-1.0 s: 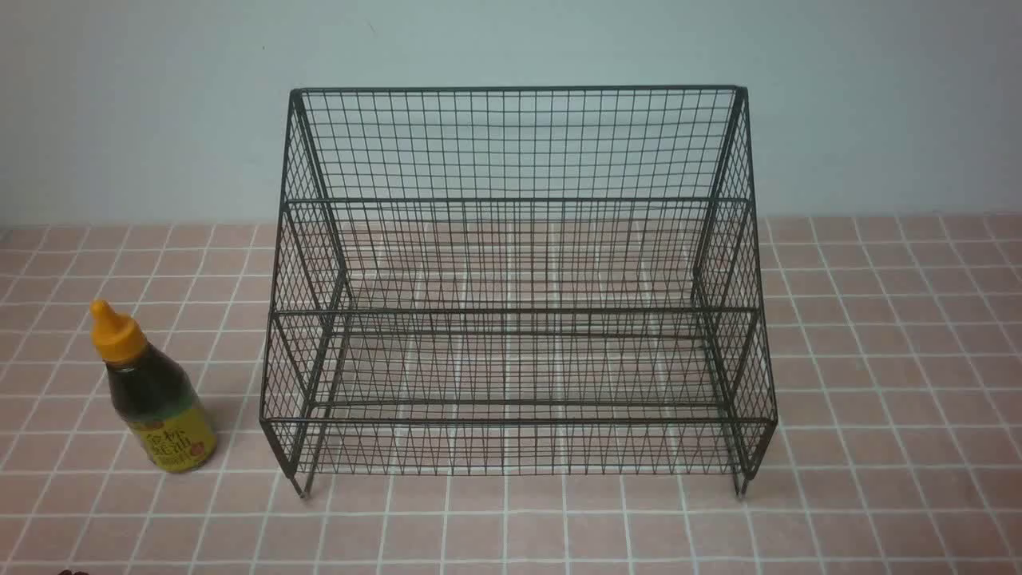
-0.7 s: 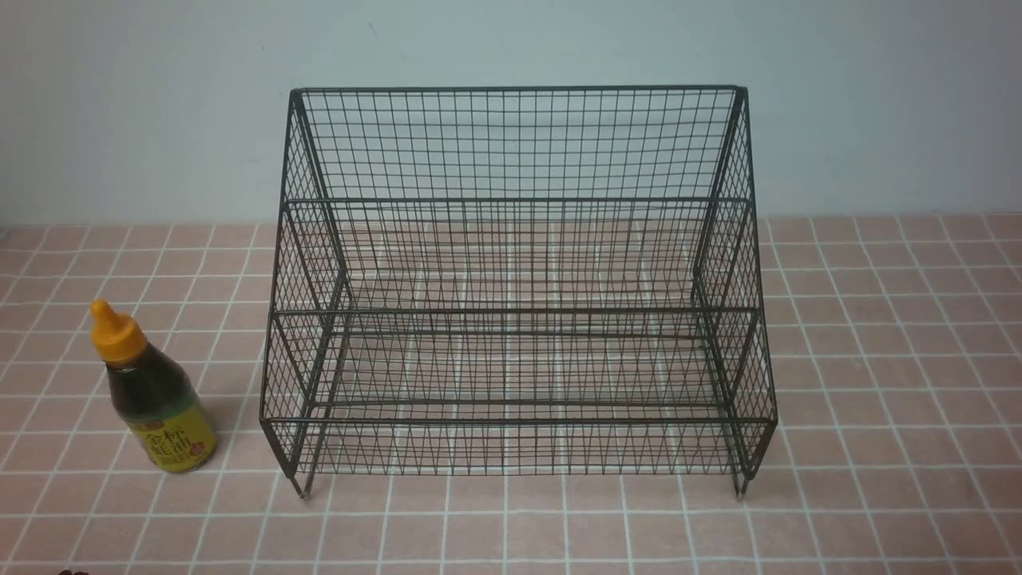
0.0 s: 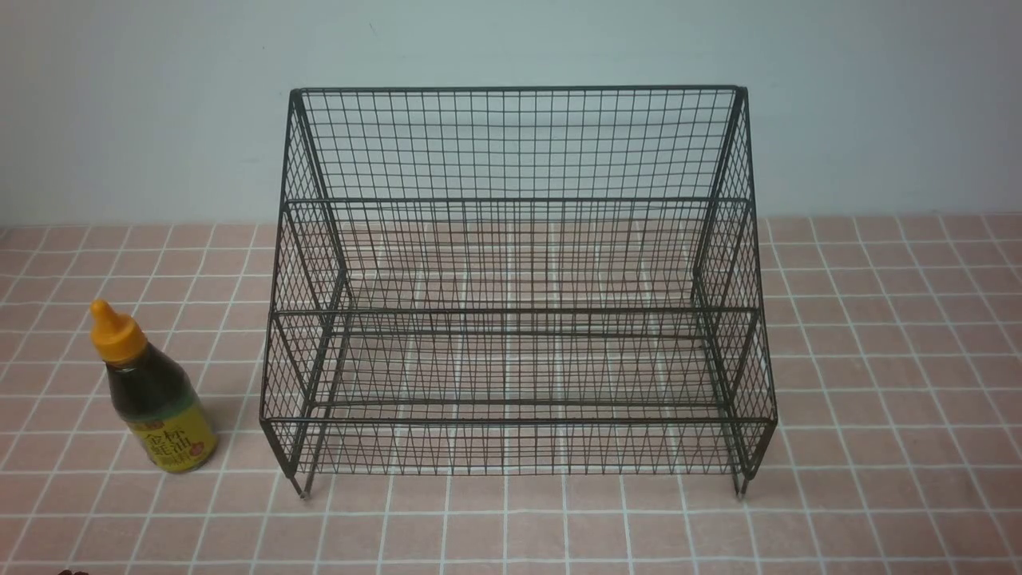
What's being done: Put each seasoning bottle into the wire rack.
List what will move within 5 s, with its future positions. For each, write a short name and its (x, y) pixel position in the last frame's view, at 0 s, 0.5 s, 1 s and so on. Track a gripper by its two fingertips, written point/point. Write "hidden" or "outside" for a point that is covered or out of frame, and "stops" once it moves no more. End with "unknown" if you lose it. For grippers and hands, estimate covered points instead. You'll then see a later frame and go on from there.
dark sauce bottle with orange cap and yellow label: (155, 398) (155, 398) (155, 398) (155, 398) (155, 398) (143, 369) (123, 321) (104, 273) (168, 278) (340, 284) (431, 318)
robot's left gripper: outside outside outside (23, 233)/(39, 231) (72, 261)/(145, 251) (96, 310)/(163, 298) (126, 309)/(162, 305) (32, 125)/(80, 125) (68, 103)/(106, 89) (310, 124)/(349, 126) (431, 203)/(467, 212)

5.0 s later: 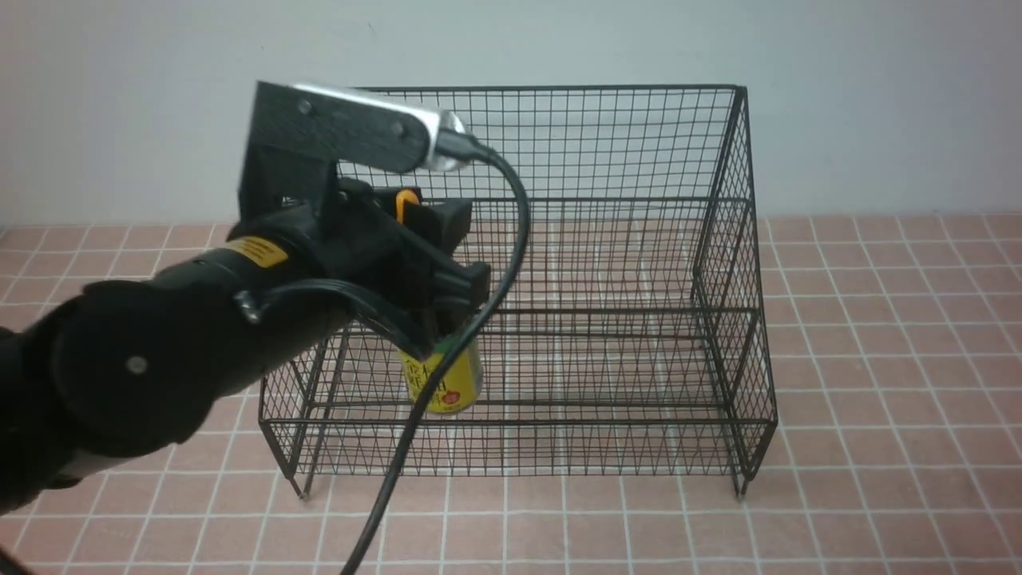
dark sauce bottle with orange cap and yellow label: (431, 318) (442, 351) (450, 373) (454, 381) stops
robot's left gripper: (431, 203)/(467, 212) (450, 245)/(485, 256) (462, 286)/(502, 300) (442, 217)/(492, 239) (427, 335)/(427, 335) (284, 392)/(284, 392) (76, 365)/(76, 365) outside outside stops

